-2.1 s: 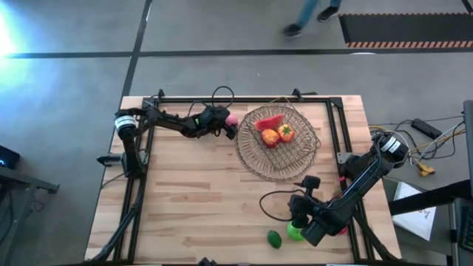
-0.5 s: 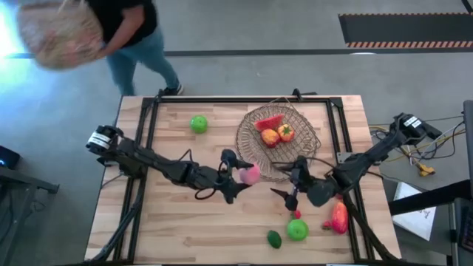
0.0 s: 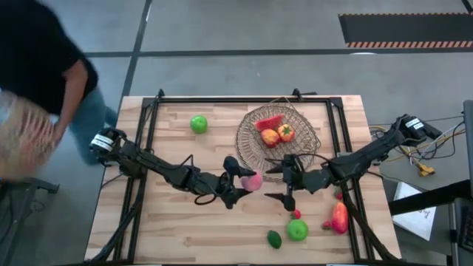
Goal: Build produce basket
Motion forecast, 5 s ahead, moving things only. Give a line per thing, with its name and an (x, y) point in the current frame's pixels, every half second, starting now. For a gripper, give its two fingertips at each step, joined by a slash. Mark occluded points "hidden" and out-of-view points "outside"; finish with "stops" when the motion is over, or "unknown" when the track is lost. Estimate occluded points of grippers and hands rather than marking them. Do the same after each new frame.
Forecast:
pink peach: (252, 181) (252, 181) (251, 181) (252, 174) (272, 154) (286, 143) (288, 143) (290, 143) (290, 146) (292, 147) (296, 147)
robot's left gripper: (256, 175)/(253, 190) (256, 175)/(253, 190) (256, 174)/(252, 188) (255, 171)/(252, 187) (246, 161)/(245, 178) (245, 162)/(247, 182) (245, 162)/(247, 182) (245, 162)/(247, 182) (245, 162)/(247, 182) (245, 162)/(247, 182) (242, 157)/(246, 177)
robot's right gripper: (265, 192)/(266, 172) (259, 190)/(258, 170) (251, 192)/(250, 172) (250, 186)/(250, 170) (269, 157)/(275, 143) (287, 146)/(297, 136) (286, 148)/(296, 138) (287, 147)/(298, 136) (287, 146)/(298, 135) (286, 143)/(296, 130) (280, 156)/(289, 139)

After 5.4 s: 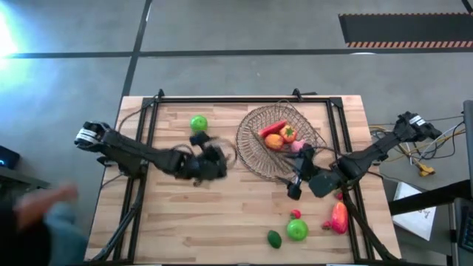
green apple: (199, 124) (199, 125) (198, 127) (202, 129) (220, 133) (236, 160) (247, 185) (269, 196) (285, 199) (294, 201) (303, 202)
robot's left gripper: (220, 136)/(230, 154) (200, 118)/(211, 131) (198, 117)/(209, 129) (197, 119)/(207, 129) (223, 122)/(230, 133) (240, 138)/(237, 152) (243, 147)/(239, 161) (244, 161)/(241, 177) (244, 166)/(241, 183) stops
robot's right gripper: (275, 176)/(282, 157) (273, 184)/(278, 164) (273, 184)/(278, 164) (273, 184)/(278, 164) (272, 183)/(278, 164) (257, 183)/(265, 166) (258, 176)/(267, 158) (262, 186)/(268, 168) (284, 211)/(284, 192) (302, 207)/(307, 189) (305, 207)/(311, 190)

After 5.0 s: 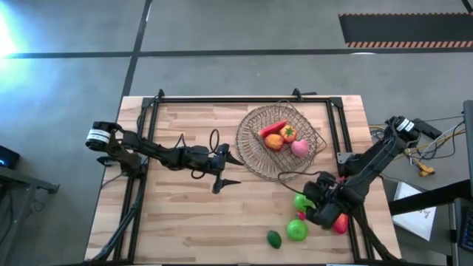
green apple: (303, 202) (309, 199) (314, 196) (302, 197) (290, 192) (283, 187) (283, 185) stops
robot's left gripper: (244, 166)/(241, 182) (244, 166)/(241, 182) (244, 166)/(241, 182) (244, 166)/(242, 182) (252, 181)/(246, 198) (274, 193)/(270, 203) (281, 187)/(278, 196) (282, 181)/(279, 192) (284, 179)/(282, 190) (283, 177)/(282, 188) (283, 182)/(280, 192)
robot's right gripper: (305, 207)/(311, 190) (305, 205)/(310, 188) (310, 202)/(315, 186) (303, 205)/(306, 190) (282, 204)/(280, 188) (287, 194)/(282, 177) stops

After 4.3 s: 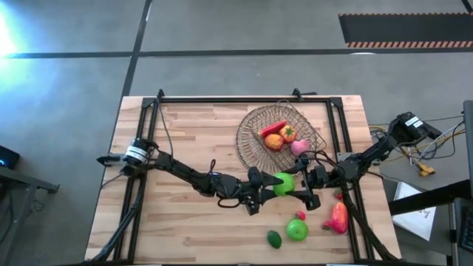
green apple: (283, 184) (283, 184) (277, 183) (281, 170) (285, 156) (288, 145) (287, 148) (285, 150) (285, 153) (285, 156) (285, 157)
robot's left gripper: (283, 178)/(282, 189) (283, 179)/(281, 189) (280, 181)/(275, 192) (277, 170)/(273, 184) (287, 141)/(283, 160) (290, 138)/(288, 156) (289, 142)/(287, 159) (289, 141)/(286, 159) (289, 138)/(287, 157) (279, 119)/(280, 141) (236, 116)/(241, 136)
robot's right gripper: (286, 192)/(282, 175) (285, 194)/(281, 175) (285, 191)/(281, 171) (292, 174)/(297, 154) (302, 186)/(311, 163) (298, 195)/(309, 172) (298, 196)/(308, 173) (298, 196)/(308, 173) (298, 196)/(308, 173) (299, 194)/(311, 172) (299, 217)/(301, 193)

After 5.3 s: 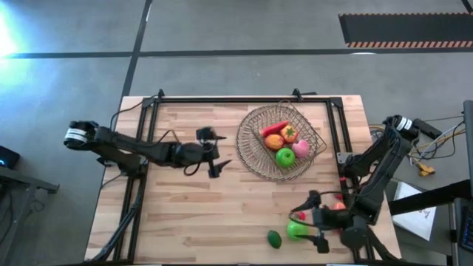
dark green avocado: (274, 239) (274, 239) (274, 239) (274, 239) hidden (271, 219) hidden hidden hidden hidden hidden
robot's left gripper: (227, 137)/(232, 157) (224, 147)/(230, 166) (224, 153)/(229, 173) stops
robot's right gripper: (294, 236)/(292, 213) (283, 256)/(282, 234) (272, 252)/(279, 233) (271, 245)/(279, 231) (273, 240)/(277, 230) (271, 234)/(273, 225) (282, 175)/(288, 167) (301, 152)/(308, 147) (299, 153)/(306, 148) (295, 153)/(305, 145) (297, 150)/(301, 147)

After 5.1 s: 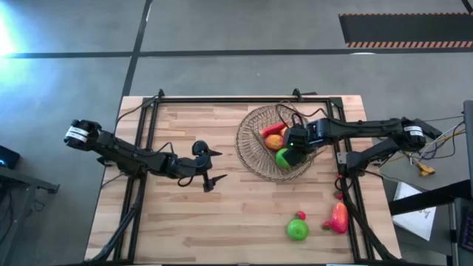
green apple: (297, 230) (297, 230) (297, 230) (297, 230) (297, 230) (297, 230) (297, 228) (292, 224) (284, 217) (279, 204) (275, 194)
robot's left gripper: (222, 155)/(227, 174) (222, 155)/(227, 174) (222, 155)/(227, 174) (222, 155)/(227, 174) (222, 155)/(227, 174) (222, 155)/(227, 174) (222, 155)/(227, 174) (222, 155)/(227, 174) (222, 157)/(226, 177) (230, 176)/(230, 197) (254, 190)/(255, 206)
robot's right gripper: (297, 149)/(298, 147) (301, 154)/(301, 154) (292, 150)/(292, 150) (291, 206)/(291, 206) (292, 231)/(293, 230) (293, 241)/(295, 232) (296, 244)/(300, 223) (293, 237)/(296, 218) (287, 227)/(290, 211) (272, 218)/(274, 201) (277, 205)/(275, 187)

